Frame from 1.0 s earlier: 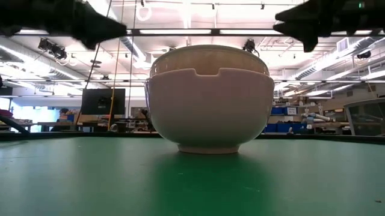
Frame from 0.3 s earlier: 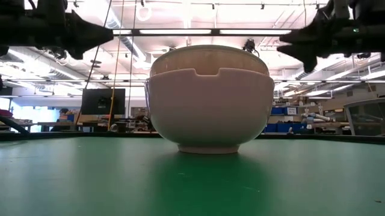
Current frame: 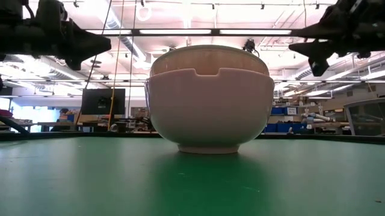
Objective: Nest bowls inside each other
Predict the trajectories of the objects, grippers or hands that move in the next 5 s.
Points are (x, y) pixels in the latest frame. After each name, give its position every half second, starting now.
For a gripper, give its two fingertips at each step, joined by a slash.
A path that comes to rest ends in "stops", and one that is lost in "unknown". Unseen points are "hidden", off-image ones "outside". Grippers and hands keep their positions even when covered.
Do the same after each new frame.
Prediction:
robot's left gripper: (111, 45)/(110, 41) (107, 30)/(107, 25) (108, 32)/(107, 27) (105, 36)/(104, 31) (106, 43)/(104, 38) (103, 31)/(100, 26) (92, 18)/(87, 11) (104, 36)/(100, 31) (104, 66)/(102, 62) (103, 57)/(100, 54) (102, 56)/(99, 53)
robot's right gripper: (294, 37)/(288, 49) (296, 34)/(293, 43) (296, 41)/(292, 51) (309, 33)/(302, 45) (308, 35)/(301, 46) (307, 37)/(301, 49) (305, 48)/(300, 58) (303, 45)/(299, 55) (303, 50)/(299, 60) (301, 56)/(297, 65) (300, 59)/(297, 69)

